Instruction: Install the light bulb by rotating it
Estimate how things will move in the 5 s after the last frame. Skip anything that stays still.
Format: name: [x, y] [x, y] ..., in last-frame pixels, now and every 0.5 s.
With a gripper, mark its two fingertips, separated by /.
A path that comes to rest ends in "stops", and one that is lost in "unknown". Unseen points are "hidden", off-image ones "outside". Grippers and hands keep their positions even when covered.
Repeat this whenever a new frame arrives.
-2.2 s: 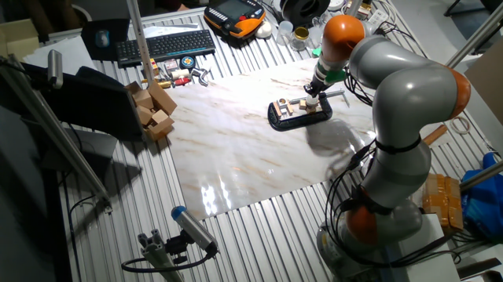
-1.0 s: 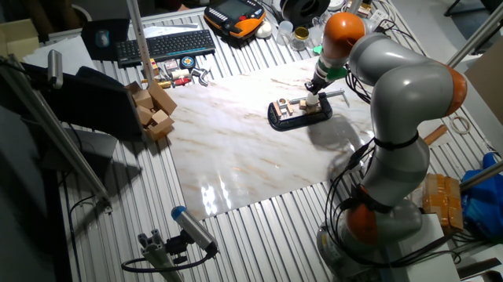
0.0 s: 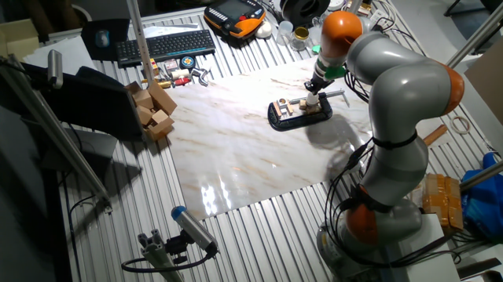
gripper: [313, 94]/[313, 94] [313, 94]/[313, 94] [312, 94]/[313, 94] [310, 95]/[316, 93] [307, 95]/[320, 92] [309, 97]/[320, 94] [307, 97]/[321, 94] stops

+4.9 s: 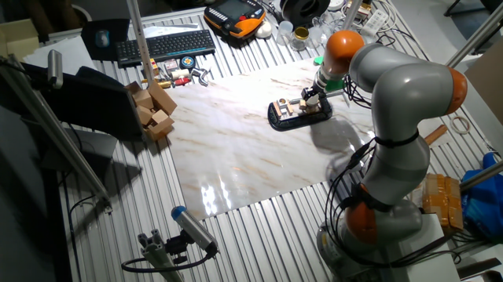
white light bulb: [314, 99] [314, 99] [314, 99] [314, 99] [314, 98] [315, 95] [315, 94] [312, 92] [307, 90] [301, 89] [295, 89]
gripper: [305, 100]/[318, 96] [306, 100]/[317, 97] [306, 100]/[316, 98] [306, 100]/[316, 97] [307, 99]/[317, 97] [308, 96]/[317, 94] [308, 94]/[317, 92] [306, 92]/[315, 90] [301, 91]/[311, 88] [296, 89]/[305, 87] [290, 88]/[299, 86]

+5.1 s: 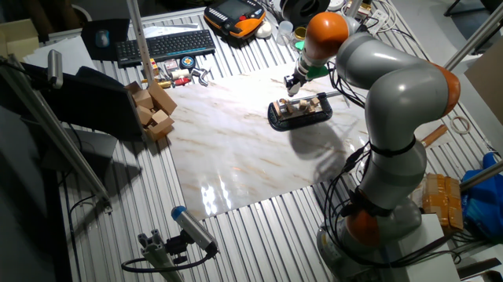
white light bulb: [294, 89] [292, 90] [291, 92] [290, 92] [289, 93] [289, 93] [288, 93] [288, 93] stops
gripper: [289, 88]/[299, 86] [287, 89]/[296, 87] [285, 90]/[295, 88] [284, 91]/[294, 89] [284, 92]/[293, 90] [284, 92]/[293, 90] [284, 92]/[293, 90] stops

